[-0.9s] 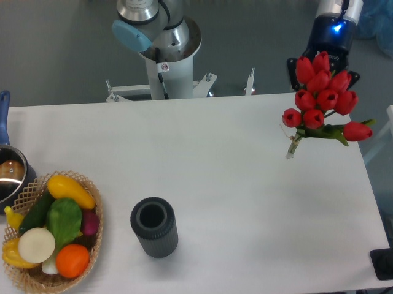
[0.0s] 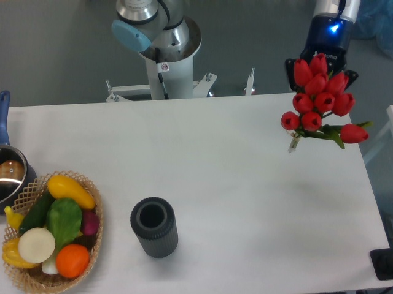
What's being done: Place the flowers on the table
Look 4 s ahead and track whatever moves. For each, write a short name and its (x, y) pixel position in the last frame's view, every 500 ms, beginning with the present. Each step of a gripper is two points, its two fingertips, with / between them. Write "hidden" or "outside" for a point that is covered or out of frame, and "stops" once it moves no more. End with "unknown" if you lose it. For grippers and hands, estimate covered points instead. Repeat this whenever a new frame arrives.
bouquet of red tulips: (319, 105) (310, 113) (294, 129) (266, 163) (256, 178) (247, 193) (245, 197) stops
gripper: (314, 118)/(299, 115) (309, 114)/(295, 112) (299, 119)/(286, 117) (273, 155)/(262, 151) (256, 182)/(247, 177) (254, 188)/(243, 182) (274, 193)/(243, 178) (308, 174)/(269, 169) (336, 141)/(292, 141)

